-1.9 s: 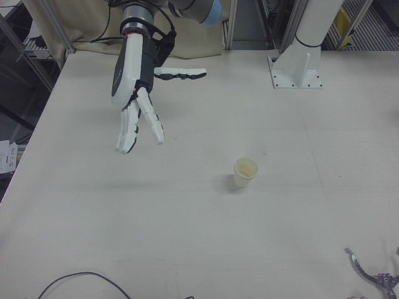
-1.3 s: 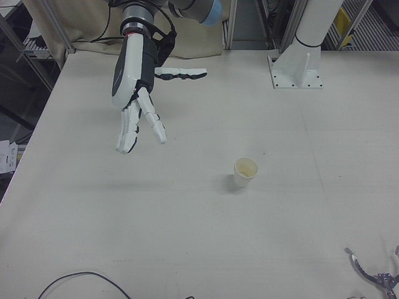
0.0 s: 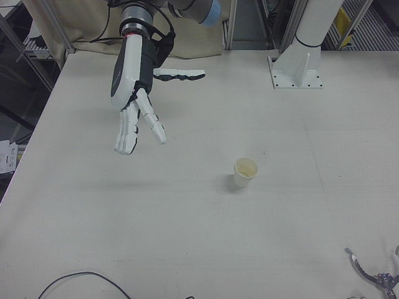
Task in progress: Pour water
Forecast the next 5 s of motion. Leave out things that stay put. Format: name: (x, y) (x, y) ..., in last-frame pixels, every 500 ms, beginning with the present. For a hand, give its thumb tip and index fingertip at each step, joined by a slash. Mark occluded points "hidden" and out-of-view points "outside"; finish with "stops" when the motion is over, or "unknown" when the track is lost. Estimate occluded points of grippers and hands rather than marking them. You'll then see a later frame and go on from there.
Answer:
left robot hand: (204, 74)/(163, 143) (204, 78)/(163, 147) (204, 81)/(163, 149) (204, 80)/(161, 149) (204, 79)/(161, 149) (203, 80)/(160, 150) (201, 84)/(158, 154) (200, 89)/(157, 158) (214, 104)/(175, 171) (240, 130)/(210, 191) (237, 143)/(208, 196)

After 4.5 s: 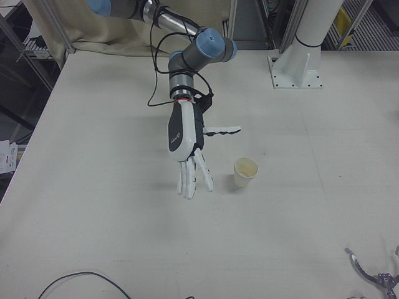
left robot hand: (241, 129)/(211, 191) (237, 142)/(208, 196) (242, 147)/(217, 196) (251, 148)/(228, 194) (257, 149)/(237, 194) (262, 152)/(245, 195) (266, 154)/(253, 195) (268, 150)/(255, 196) (266, 150)/(251, 195) (263, 151)/(248, 195) (262, 151)/(247, 195)

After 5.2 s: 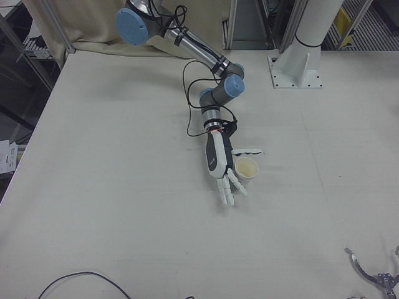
white paper cup: (246, 171) (247, 170) (247, 170) (252, 166) (257, 160) (290, 124) (314, 96) (311, 98) (308, 99) (282, 105) (252, 112)
brown paper cup: hidden hidden hidden hidden (350, 133) (333, 128) (322, 125) (329, 128) (335, 131) hidden hidden
left robot hand: (261, 151)/(246, 196) (261, 157)/(249, 189) (261, 162)/(252, 181) (266, 159)/(258, 176) (274, 153)/(265, 171) (312, 107)/(314, 119) (341, 72)/(351, 79) (337, 73)/(348, 81) (334, 74)/(345, 84) (305, 89)/(306, 103) (272, 107)/(264, 125)
right robot hand: outside outside outside outside (335, 127)/(334, 141) (320, 123)/(318, 136) (310, 120)/(308, 132) (315, 122)/(314, 135) (321, 125)/(320, 138) outside outside

